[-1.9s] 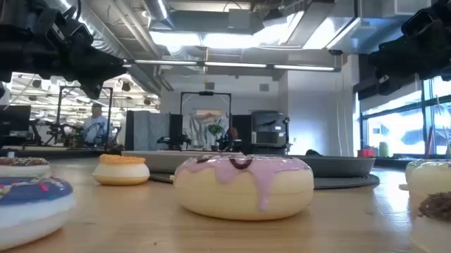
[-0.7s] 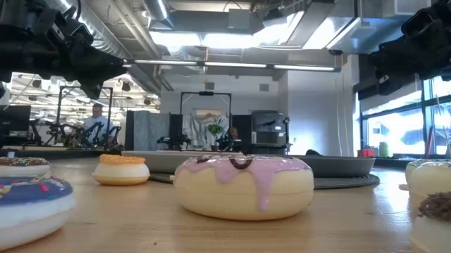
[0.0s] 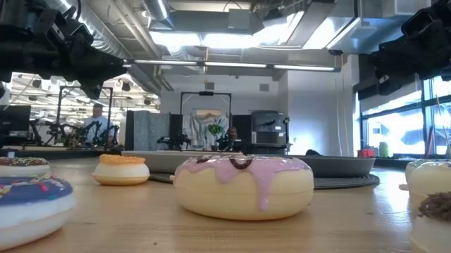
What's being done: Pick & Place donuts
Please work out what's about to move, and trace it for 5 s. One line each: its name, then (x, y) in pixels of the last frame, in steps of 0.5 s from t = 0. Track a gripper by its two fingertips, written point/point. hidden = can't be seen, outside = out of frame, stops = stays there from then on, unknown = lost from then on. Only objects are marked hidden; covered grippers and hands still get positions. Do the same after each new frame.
robot's right gripper: (379, 48)/(367, 58) (379, 48)/(367, 58) (379, 48)/(367, 58) (379, 48)/(367, 58) (378, 48)/(367, 58) (375, 49)/(364, 59) (364, 50)/(357, 57) (360, 44)/(354, 51) (366, 36)/(352, 53) (374, 50)/(359, 64) (406, 82)/(388, 94)

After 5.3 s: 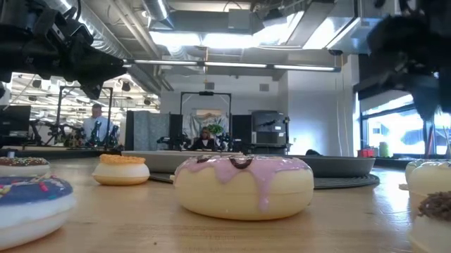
chocolate-striped donut: hidden hidden hidden hidden (340, 102) (326, 123) (311, 145) (305, 153) stops
robot's right gripper: outside/(431, 121) outside outside (435, 118)/(430, 118) (318, 105)/(317, 105) (305, 148)/(305, 148) (305, 149)/(304, 148) (300, 134)/(298, 133) (325, 75)/(316, 86) outside/(422, 141) outside/(431, 166)

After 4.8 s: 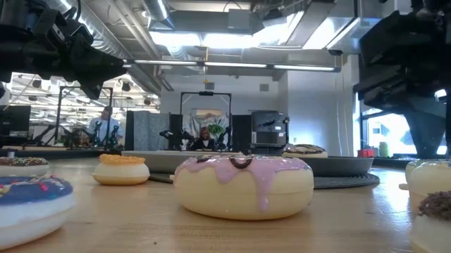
green-iced donut: (435, 176) (438, 176) (431, 128) (376, 136) (321, 144) (276, 150) stops
white-iced donut: (445, 189) (445, 189) (445, 189) (445, 189) (445, 189) (445, 189) (445, 189) (445, 189) (444, 189) (392, 144) (348, 132)
robot's right gripper: outside/(429, 157) (448, 174)/(432, 174) (415, 122)/(414, 122) (291, 111)/(291, 111) (279, 141)/(279, 141) (280, 143)/(278, 139) (348, 98)/(334, 106) (431, 68)/(385, 86) outside/(434, 183) (432, 130)/(428, 131) (332, 128)/(331, 128)

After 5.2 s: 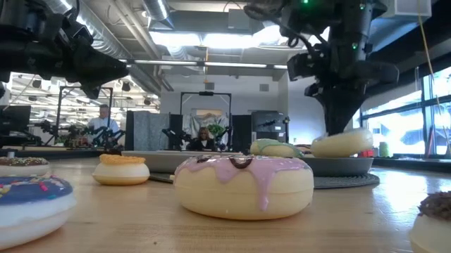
chocolate-striped donut: (305, 153) (305, 153) (306, 153) (308, 153) (311, 153) (316, 153) stops
green-iced donut: (277, 151) (277, 151) (278, 151) (280, 151) (283, 151) (288, 151) stops
white-iced donut: (342, 143) (342, 149) (345, 152) (346, 153) (348, 154) (356, 155) stops
dark gray plate: (310, 167) (310, 167) (311, 167) (313, 167) (317, 167) (324, 167) stops
robot's left gripper: (128, 73)/(126, 68) (129, 75)/(128, 70) (129, 75)/(128, 70) (129, 75)/(128, 70) (129, 75)/(128, 70) (129, 75)/(128, 70) (129, 75)/(128, 70) (130, 77)/(129, 71) (124, 17)/(117, 8) (139, 52)/(130, 44) (151, 115)/(144, 113)
robot's right gripper: (332, 138)/(332, 138) (333, 142)/(332, 141) (341, 155)/(340, 155) (333, 149)/(330, 147) (343, 147)/(338, 145) (350, 148)/(344, 147) (359, 141)/(351, 140) (382, 57)/(364, 71) (369, 59)/(354, 72) (360, 63)/(347, 73) (361, 64)/(347, 73)

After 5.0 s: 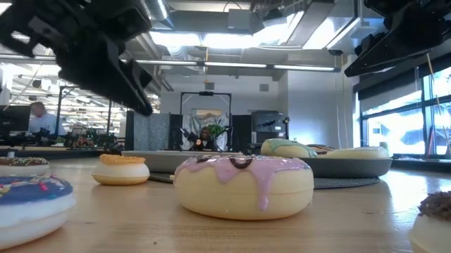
small orange-topped donut: (121, 170) (121, 170) (117, 170) (145, 127) (185, 118) (191, 136) (189, 154) (194, 156) stops
robot's left gripper: (151, 115)/(144, 113) (139, 156)/(130, 157) (137, 159)/(130, 160) (142, 133)/(142, 133) (191, 100)/(191, 100) (185, 136)/(185, 136) (184, 139)/(185, 139) (186, 127)/(187, 127) (96, 128)/(93, 127) (57, 133)/(51, 132) (60, 134)/(46, 131)
robot's right gripper: (361, 64)/(347, 73) (361, 65)/(347, 74) (361, 65)/(347, 74) (362, 66)/(347, 74) (364, 70)/(349, 78) stops

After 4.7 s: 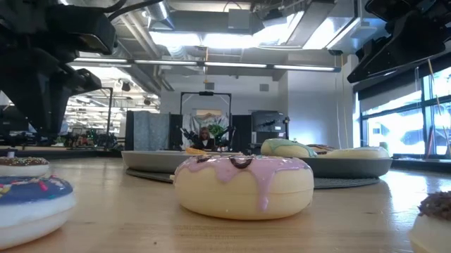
small chocolate sprinkle donut: (21, 172) (22, 172) (22, 173) (33, 172) (85, 165) (137, 158) (168, 155) (168, 156) stops
robot's left gripper: (57, 133)/(49, 131) (60, 134)/(46, 130) (49, 148)/(34, 148) (41, 164)/(35, 165) (145, 109)/(145, 109) (167, 128)/(167, 128) (166, 154)/(166, 154) (166, 153)/(168, 154) (179, 120)/(184, 120) (218, 89)/(214, 81) (205, 92)/(198, 84)
robot's right gripper: (363, 72)/(349, 79) (363, 72)/(349, 79) (364, 72)/(350, 79) (363, 72)/(349, 79) (362, 72)/(348, 79) (362, 72)/(348, 79) (362, 72)/(348, 79) (362, 72)/(348, 79) (362, 72)/(348, 79) (357, 63)/(344, 72) (316, 11)/(293, 29)

